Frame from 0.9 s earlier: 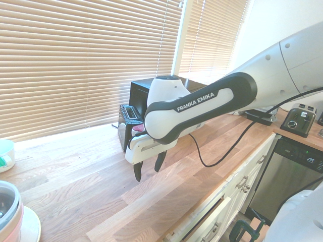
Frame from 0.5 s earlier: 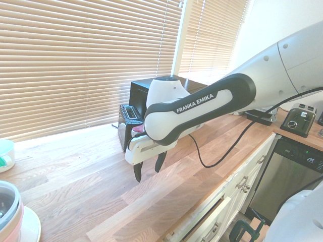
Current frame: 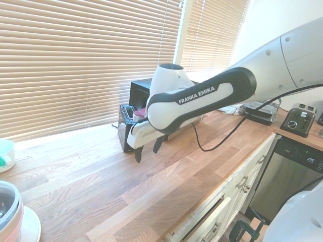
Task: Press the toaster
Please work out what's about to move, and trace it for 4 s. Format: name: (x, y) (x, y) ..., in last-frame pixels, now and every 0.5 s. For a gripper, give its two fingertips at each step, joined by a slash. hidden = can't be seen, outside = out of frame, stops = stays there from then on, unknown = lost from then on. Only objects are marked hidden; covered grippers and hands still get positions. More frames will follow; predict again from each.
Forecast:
Franka robot gripper: (139, 163)/(155, 153) (131, 141)/(146, 131) (131, 135)/(146, 127) (131, 131)/(145, 124) (131, 130)/(143, 124) (129, 129)/(136, 126) (131, 129)/(135, 127) (132, 129)/(136, 127) (134, 129)/(136, 128)

